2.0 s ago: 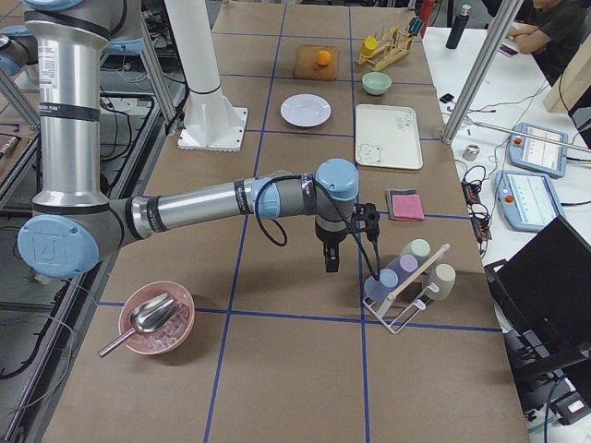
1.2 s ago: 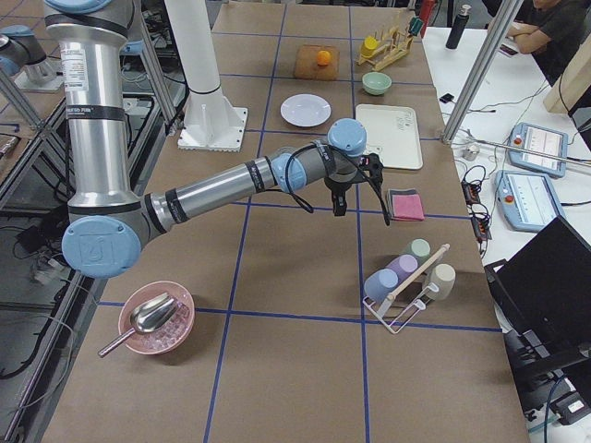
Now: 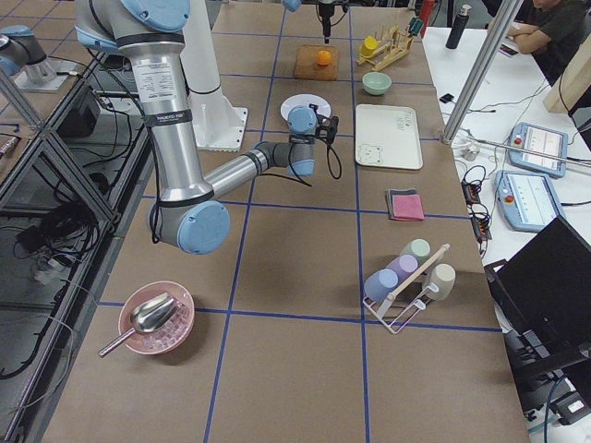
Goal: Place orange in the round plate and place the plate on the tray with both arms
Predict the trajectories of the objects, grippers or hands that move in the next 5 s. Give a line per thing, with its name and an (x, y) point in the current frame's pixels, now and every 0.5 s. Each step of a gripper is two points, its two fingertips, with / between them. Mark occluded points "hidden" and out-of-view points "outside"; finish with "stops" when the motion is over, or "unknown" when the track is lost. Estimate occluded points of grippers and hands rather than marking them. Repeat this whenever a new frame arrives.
orange: (323, 58) (323, 58) (323, 58) (323, 58) (323, 62) (323, 69) (321, 77) (317, 90) (312, 102) (310, 107) (310, 107)
left gripper: (320, 129)/(320, 136) (312, 115)/(312, 122) (305, 104)/(306, 112) (301, 104)/(302, 111) (300, 103)/(301, 111) (302, 102)/(302, 110) (302, 102)/(302, 110) (300, 103)/(300, 111) (298, 104)/(298, 112) (296, 105)/(296, 112) (294, 106)/(294, 112)
right gripper: (327, 43)/(327, 40) (328, 53)/(328, 48) (329, 61)/(329, 55) (326, 63)/(326, 56) (325, 67)/(325, 61) (326, 74)/(325, 68) (325, 82)/(324, 75) (320, 93)/(319, 87) (314, 105)/(314, 98) (315, 102)/(315, 96) (320, 91)/(320, 86)

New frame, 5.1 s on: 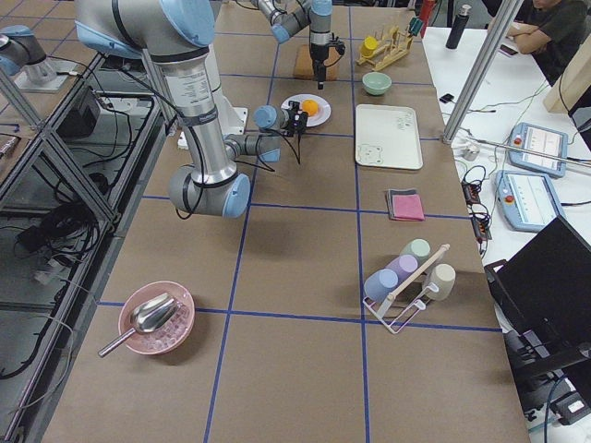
orange: (310, 107) (318, 101) (325, 94) (334, 90) (357, 102) (380, 115) (391, 122) stops
round white plate: (306, 110) (313, 103) (320, 96) (329, 92) (352, 105) (376, 117) (386, 125) stops
left gripper: (294, 106)/(294, 112) (299, 100)/(299, 105) (304, 93)/(304, 98) (311, 89)/(311, 92) (335, 99)/(334, 102) (359, 109)/(358, 112) (369, 114)/(366, 119) (363, 112)/(361, 122) (350, 142)/(349, 144) (340, 186)/(339, 183) (332, 234)/(331, 231)
right gripper: (320, 90)/(320, 85) (327, 76)/(327, 72) (333, 63)/(333, 59) (338, 51)/(338, 47) (340, 45)/(340, 42) (341, 39)/(341, 36) (342, 36)/(342, 33) (342, 35)/(342, 32) (340, 28)/(340, 26) (337, 23)/(337, 20) (334, 20)/(334, 17)

